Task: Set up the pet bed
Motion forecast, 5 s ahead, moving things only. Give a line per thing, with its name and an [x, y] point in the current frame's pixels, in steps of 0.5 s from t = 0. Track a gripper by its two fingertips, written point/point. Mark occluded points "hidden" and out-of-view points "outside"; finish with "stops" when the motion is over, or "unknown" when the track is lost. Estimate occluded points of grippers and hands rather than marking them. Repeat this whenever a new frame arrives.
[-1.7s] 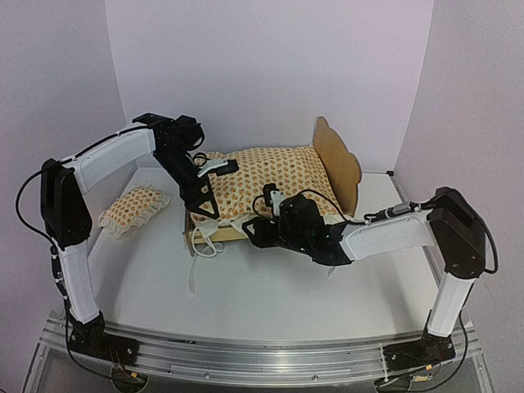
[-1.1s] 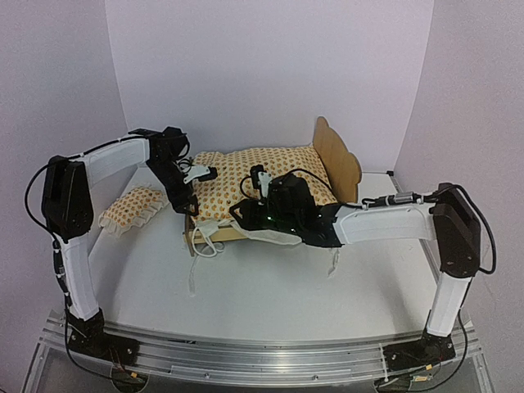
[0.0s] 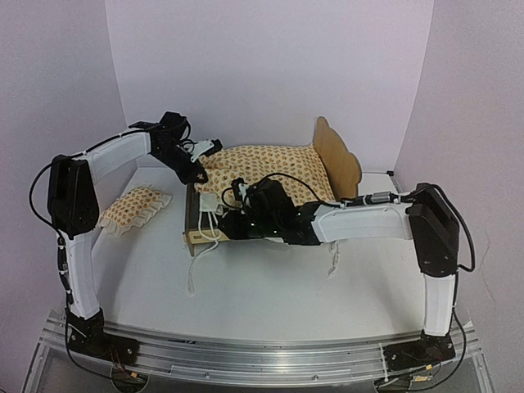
robot's left gripper: [206, 181]/[206, 181] [205, 179]/[205, 179] [205, 179]/[205, 179] [204, 178]/[204, 178] [204, 180]/[204, 180] [204, 179]/[204, 179] [204, 178]/[205, 179] [195, 157]/[206, 170] [196, 152]/[197, 163] [208, 175]/[208, 177] [211, 185]/[211, 185]
robot's right gripper: [220, 225]/[226, 225] [212, 236]/[221, 236] [216, 228]/[217, 228] [212, 174]/[212, 174] [209, 168]/[210, 168] [213, 154]/[213, 154] [208, 170]/[208, 170] [211, 172]/[211, 172] [215, 162]/[215, 162] stops

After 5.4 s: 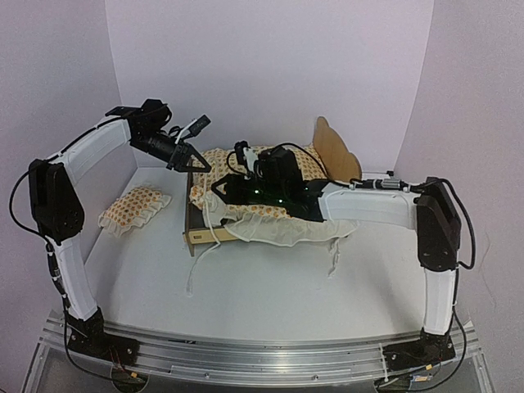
robot's left gripper: [210, 169]/[210, 169] [208, 170]/[208, 170] [207, 169]/[207, 169] [191, 163]/[191, 163] [190, 157]/[190, 157] [191, 156]/[191, 156] [191, 155]/[191, 155] [194, 155]/[194, 155] [193, 154]/[193, 154] [196, 162]/[196, 162] [195, 164]/[195, 164]
robot's right gripper: [212, 188]/[224, 188] [195, 185]/[208, 182] [199, 181]/[199, 181] [201, 185]/[213, 182] [193, 187]/[209, 184] [194, 201]/[209, 199] [193, 200]/[208, 199] [195, 198]/[199, 197] [204, 193]/[205, 193] [203, 171]/[220, 170] [191, 165]/[210, 164]

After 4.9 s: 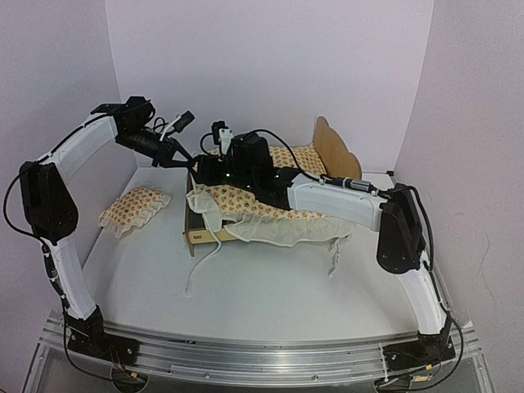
robot's left gripper: [195, 164]/[195, 164] [198, 163]/[198, 163] [199, 162]/[199, 162] [195, 161]/[195, 161] [192, 175]/[194, 182] [192, 168]/[188, 188] [211, 200]/[201, 221] [208, 203]/[208, 203] [203, 200]/[203, 200] [203, 200]/[203, 200] [201, 196]/[203, 204]
robot's right gripper: [190, 165]/[210, 163] [207, 190]/[224, 188] [204, 175]/[217, 175] [251, 141]/[254, 141] [239, 163]/[239, 163] [229, 163]/[230, 163] [226, 148]/[226, 148] [199, 189]/[200, 189] [201, 202]/[201, 201] [204, 201]/[204, 201] [212, 218]/[212, 218]

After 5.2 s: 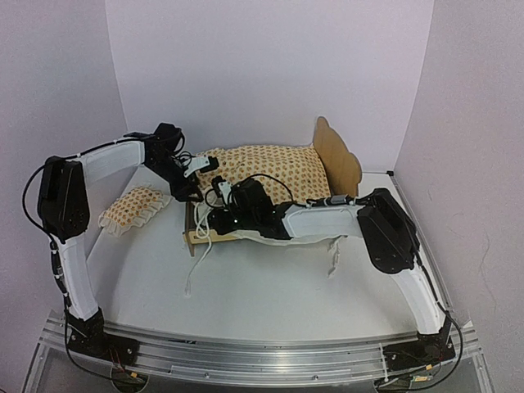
robot's left gripper: [197, 186]/[202, 200] [190, 175]/[193, 186] [216, 225]/[217, 231] [218, 228]/[221, 236] [222, 244]/[223, 253] [225, 246]/[225, 248] [229, 239]/[230, 241] [232, 238]/[233, 240] stops
robot's right gripper: [209, 219]/[214, 218] [220, 216]/[233, 214] [250, 221]/[266, 222] [266, 227]/[281, 229] [267, 228]/[282, 230] [263, 228]/[277, 229] [241, 269]/[252, 264] [224, 246]/[237, 239] [230, 240]/[238, 235] [239, 233]/[239, 233] [239, 247]/[239, 247]

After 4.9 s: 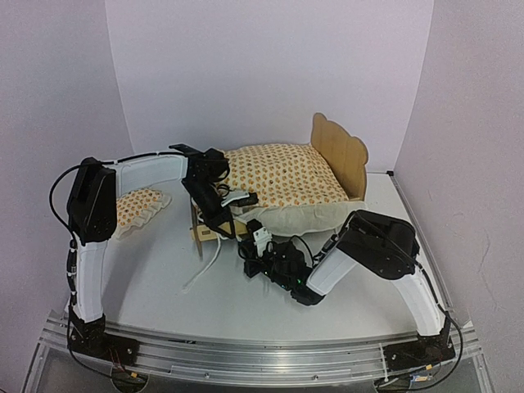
wooden pet bed frame: [281, 190] [282, 199] stops
robot's left gripper: [233, 236]/[234, 238] [232, 245]/[234, 250] [231, 236]/[235, 245] [230, 237]/[233, 244] [235, 238]/[237, 244] [236, 237]/[239, 244] [239, 230]/[243, 239] [237, 197]/[242, 210] [230, 192]/[231, 205] [215, 232]/[213, 246] [172, 277]/[175, 297]
robot's right gripper: [240, 243]/[240, 243] [241, 267]/[242, 267] [246, 280]/[247, 279] [237, 265]/[246, 262] [232, 255]/[243, 252] [232, 250]/[232, 250] [244, 257]/[244, 257] [246, 291]/[246, 291] [246, 358]/[246, 358] [220, 330]/[220, 329] [242, 313]/[242, 313]

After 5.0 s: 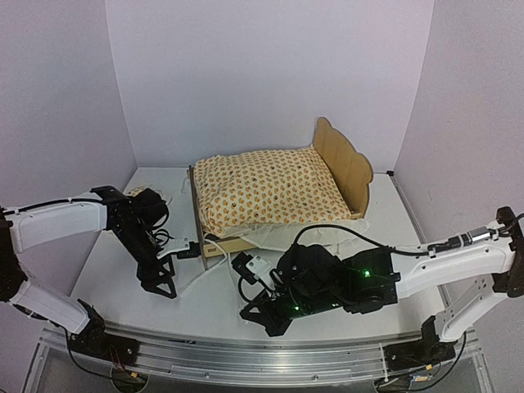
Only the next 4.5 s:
robot's left gripper: [173, 276]/[175, 296] [180, 286]/[185, 306] [189, 284]/[189, 284] [249, 239]/[249, 239] [257, 267]/[257, 286] [224, 228]/[218, 250] [230, 249]/[218, 263] [218, 259]/[218, 259] [224, 230]/[224, 230] [200, 247]/[214, 253]
robot's right gripper: [241, 313]/[241, 313] [244, 306]/[244, 306] [245, 305]/[245, 304] [242, 316]/[242, 316] [236, 314]/[236, 314] [246, 269]/[246, 269] [251, 258]/[251, 258] [255, 258]/[255, 258] [240, 244]/[240, 244] [231, 243]/[231, 243]

